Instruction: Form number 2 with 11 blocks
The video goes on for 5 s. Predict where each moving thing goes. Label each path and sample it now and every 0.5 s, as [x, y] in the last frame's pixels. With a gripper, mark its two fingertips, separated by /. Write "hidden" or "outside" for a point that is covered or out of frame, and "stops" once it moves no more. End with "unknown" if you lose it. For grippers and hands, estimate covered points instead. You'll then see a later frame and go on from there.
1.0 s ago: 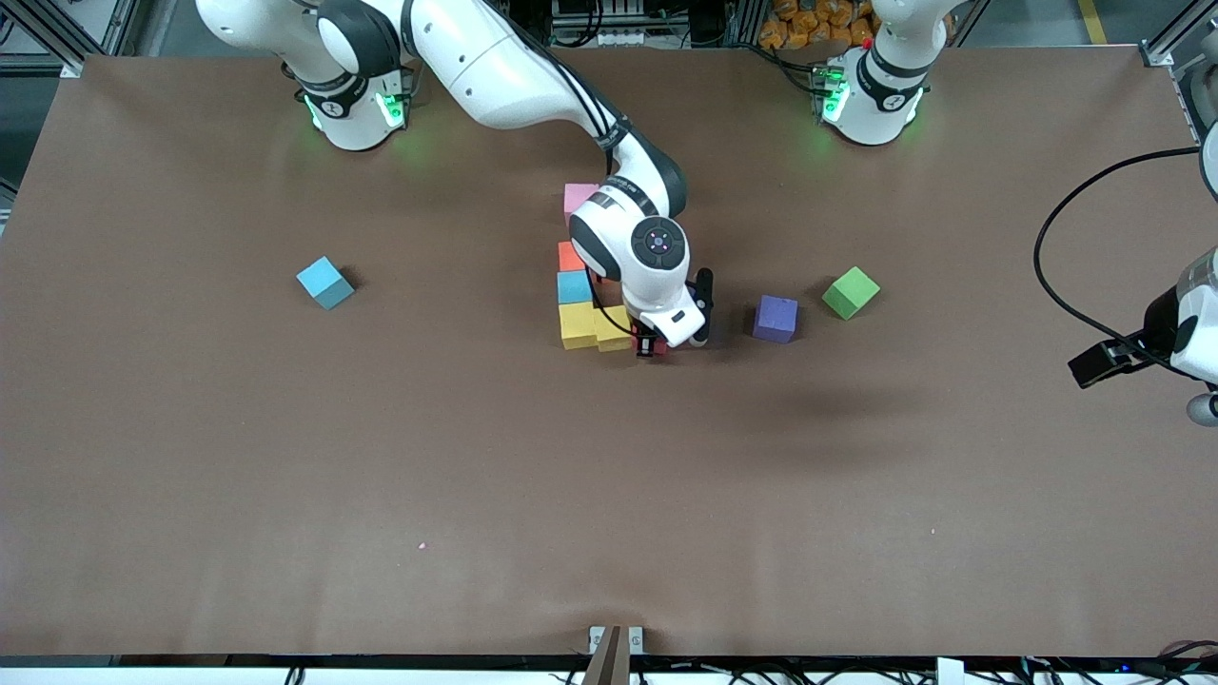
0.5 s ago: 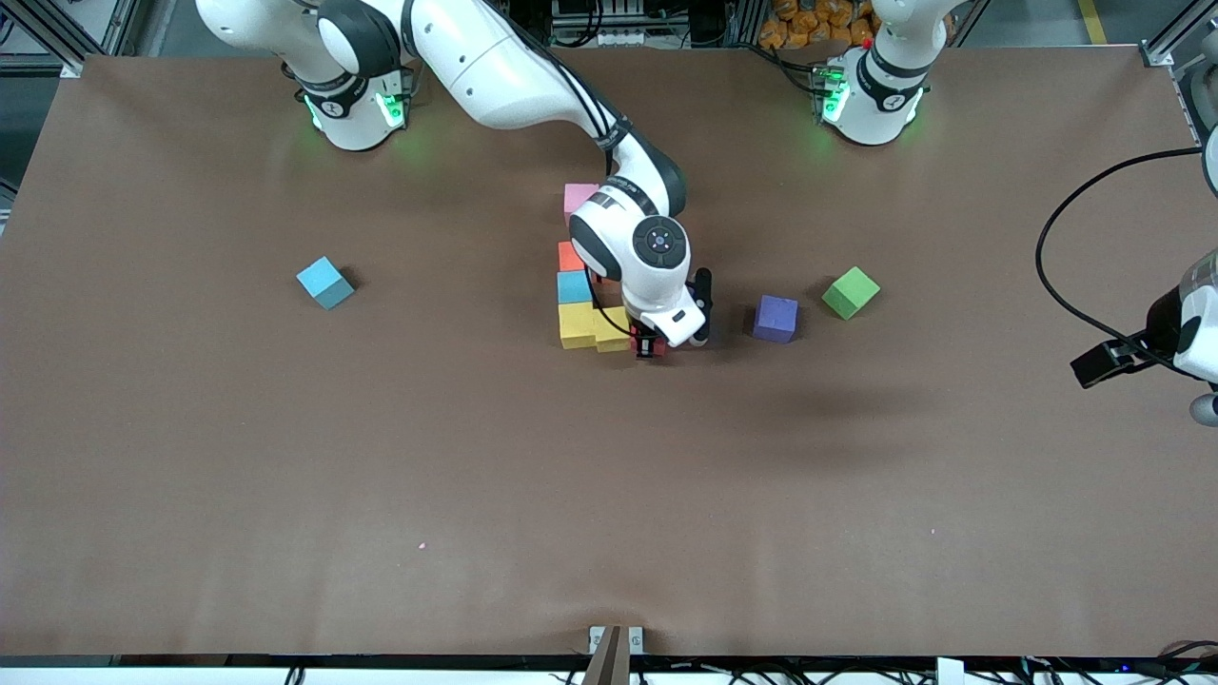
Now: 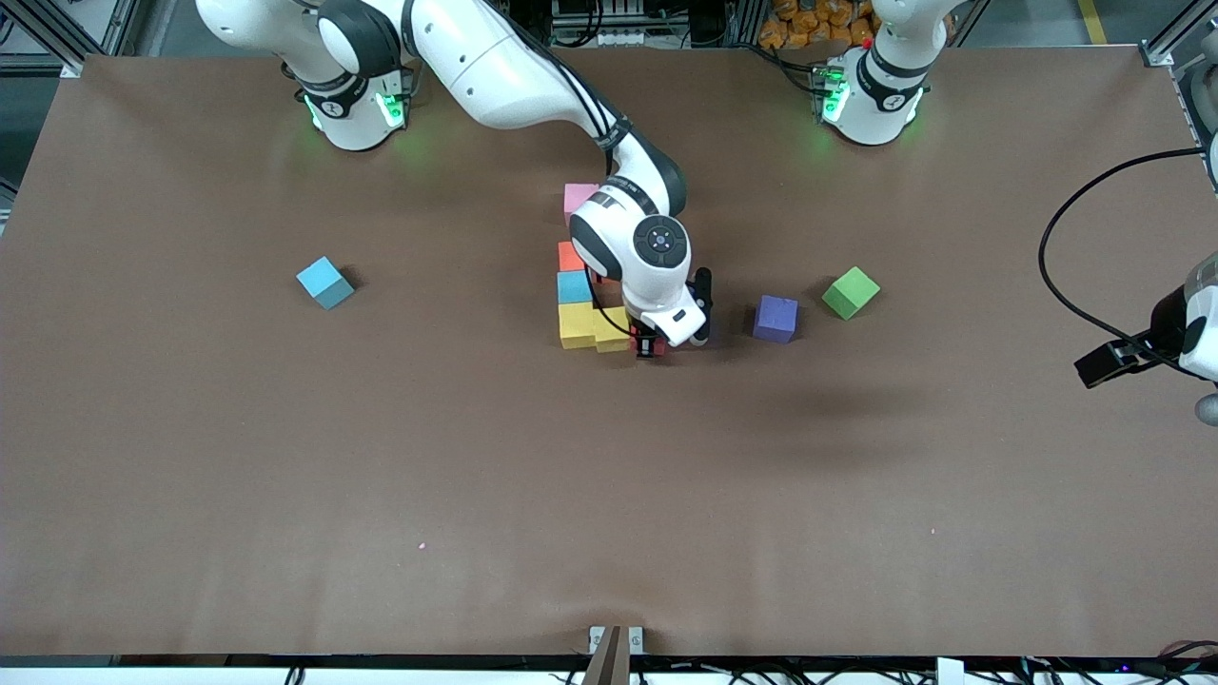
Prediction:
robot's left gripper: [1089, 381]/[1166, 357] [1092, 381]/[1169, 357] [1096, 381]/[1173, 356] [1080, 375]/[1154, 351] [1058, 359]/[1130, 337] [1043, 331]/[1118, 310] [1033, 315]/[1112, 300] [1012, 301]/[1092, 291] [980, 270]/[1057, 263] [964, 237]/[1038, 233] [996, 226]/[1079, 220]
robot's right gripper: [643, 349]/[645, 323] [642, 351]/[643, 320] [643, 351]/[645, 306] [641, 344]/[644, 296] [536, 411]/[557, 359] [332, 482]/[378, 433] [181, 487]/[241, 454] [176, 420]/[236, 401] [158, 367]/[221, 349] [124, 316]/[195, 300] [108, 283]/[186, 266]

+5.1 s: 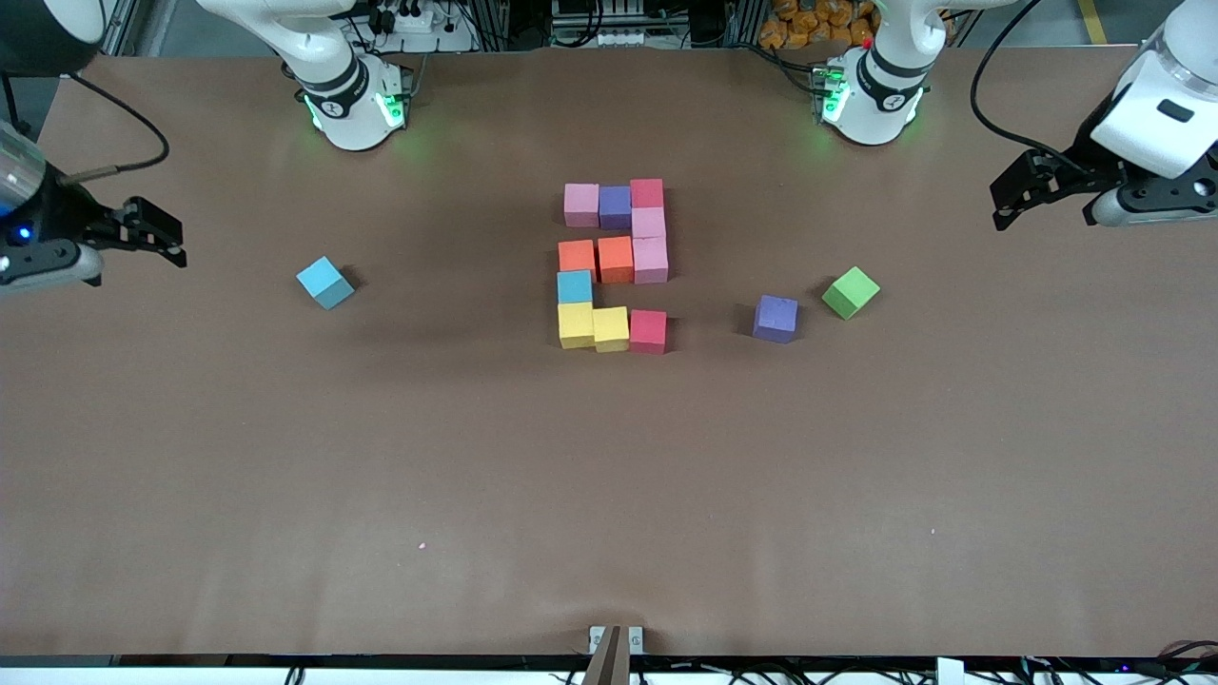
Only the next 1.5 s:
robot's right gripper: [106, 280]/[184, 263] [83, 260]/[165, 247] [94, 248]/[173, 237] [95, 241]/[172, 230]

